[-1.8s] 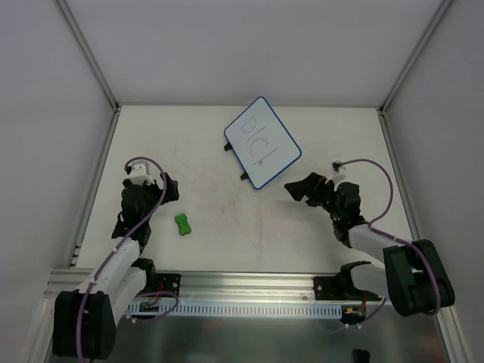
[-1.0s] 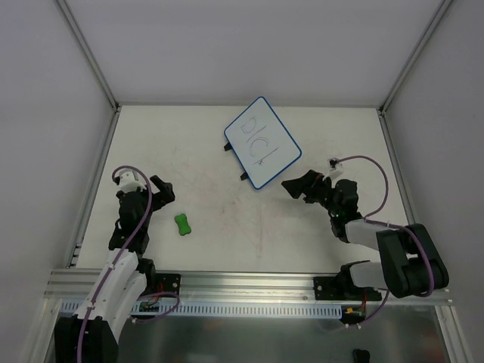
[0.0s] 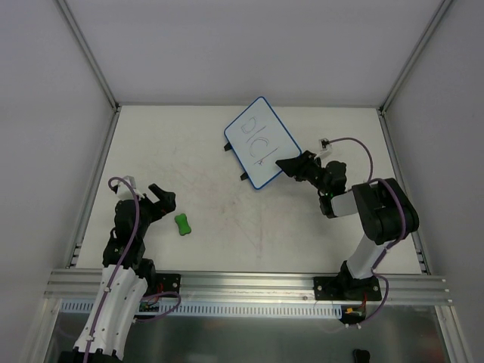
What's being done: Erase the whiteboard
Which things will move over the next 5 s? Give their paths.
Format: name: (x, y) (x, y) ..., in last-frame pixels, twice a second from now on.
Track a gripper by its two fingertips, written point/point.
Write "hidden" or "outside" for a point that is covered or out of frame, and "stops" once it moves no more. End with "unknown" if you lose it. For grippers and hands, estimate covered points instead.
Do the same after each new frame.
left gripper: (175, 194)/(154, 184) (179, 196)/(157, 183) (183, 198)/(161, 182) (188, 200)/(167, 181) (197, 204)/(180, 182) (197, 209)/(182, 183) (190, 214)/(183, 192) (179, 222)/(192, 213) (175, 225)/(190, 213) (172, 226)/(191, 213) (172, 228)/(193, 215)
right gripper: (275, 162)/(290, 177) (279, 159)/(290, 170) (282, 156)/(291, 163) (285, 155)/(291, 158) (284, 156)/(290, 160) (283, 159)/(289, 163) stops

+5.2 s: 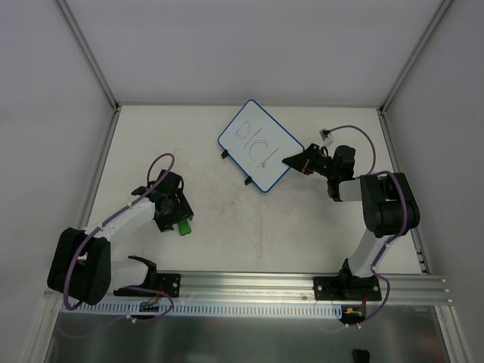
green eraser: (182, 225) (182, 225) (183, 224) (184, 224) (184, 223) (184, 220) (195, 186) (215, 144) (230, 122) (238, 120) (238, 130)
left gripper: (173, 228)/(193, 216) (176, 227)/(191, 218) (177, 226)/(192, 217) (177, 226)/(193, 217) (178, 226)/(191, 218) (179, 223)/(190, 216) (191, 189)/(199, 182) (212, 147)/(218, 140) (228, 125)/(233, 119) (236, 123)/(241, 117) (235, 133)/(241, 128)

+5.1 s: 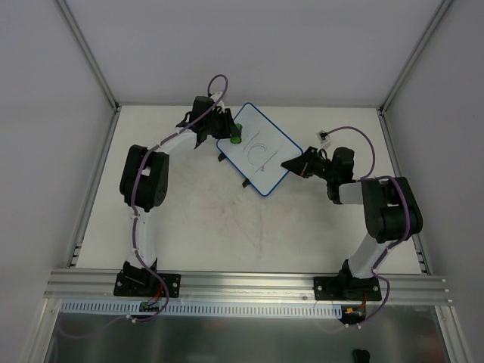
green eraser: (236, 134) (240, 137) (263, 143) (255, 136) (244, 129) (281, 158) (265, 148) (232, 142) (256, 155) (266, 162) (268, 165)
left gripper: (234, 137)/(240, 132) (237, 139)/(244, 135) (259, 144)/(266, 141) (252, 137)/(258, 134) (240, 131)/(247, 128) (276, 158)/(283, 156) (261, 149)/(268, 147) (229, 144)/(236, 140) (252, 155)/(259, 154) (263, 161)/(269, 162) (264, 164)/(271, 164)

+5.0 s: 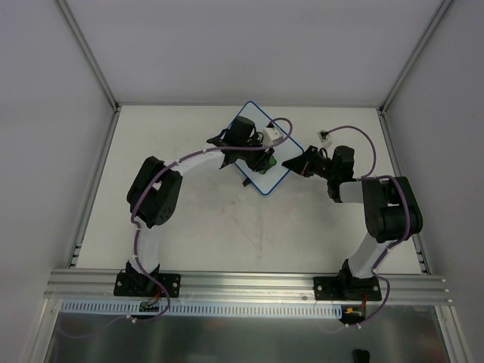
green eraser: (268, 165) (247, 158) (258, 171) (252, 172) (219, 153) (187, 196) (179, 217) (183, 221) (191, 217) stops
left gripper: (264, 164)/(271, 164) (243, 158)/(250, 157) (254, 170)/(260, 170) (249, 172)/(255, 171) (217, 156)/(223, 150) (183, 200)/(190, 194) (175, 221)/(185, 213) (179, 224)/(189, 216) (183, 221)/(191, 206) (200, 208)/(180, 183) (199, 206)/(173, 188)

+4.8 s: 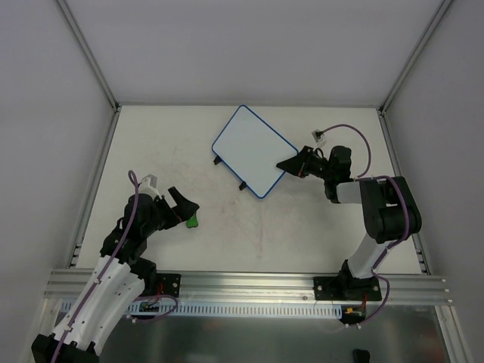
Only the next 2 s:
right gripper: (276, 165)/(286, 172) (274, 164)/(291, 175) (285, 178)/(302, 194) (294, 197)/(308, 217) (296, 207)/(309, 226)

